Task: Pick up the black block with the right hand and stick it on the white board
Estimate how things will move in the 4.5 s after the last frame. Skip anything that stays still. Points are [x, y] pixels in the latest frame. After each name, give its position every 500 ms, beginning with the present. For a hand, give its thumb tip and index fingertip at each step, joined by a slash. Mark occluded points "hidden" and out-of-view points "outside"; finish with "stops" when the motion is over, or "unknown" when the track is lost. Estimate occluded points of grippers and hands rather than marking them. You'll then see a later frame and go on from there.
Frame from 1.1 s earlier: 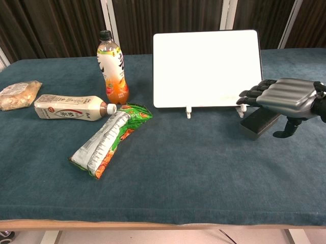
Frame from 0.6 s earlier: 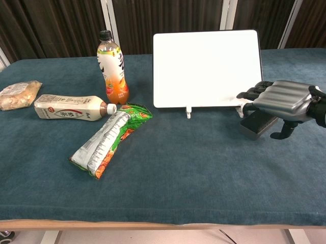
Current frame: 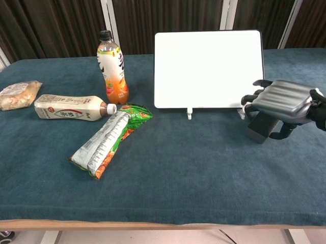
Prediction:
black rectangular block: [266, 121] [267, 118] [262, 97] [240, 61] [229, 59] [231, 62] stops
right robot hand: [270, 135]/[248, 115] [270, 133]/[250, 114] [263, 113]/[248, 96] [241, 75]/[226, 58] [232, 70]/[213, 58] [233, 74]/[211, 59] [235, 76]/[202, 48] [238, 77]/[202, 46] outside outside

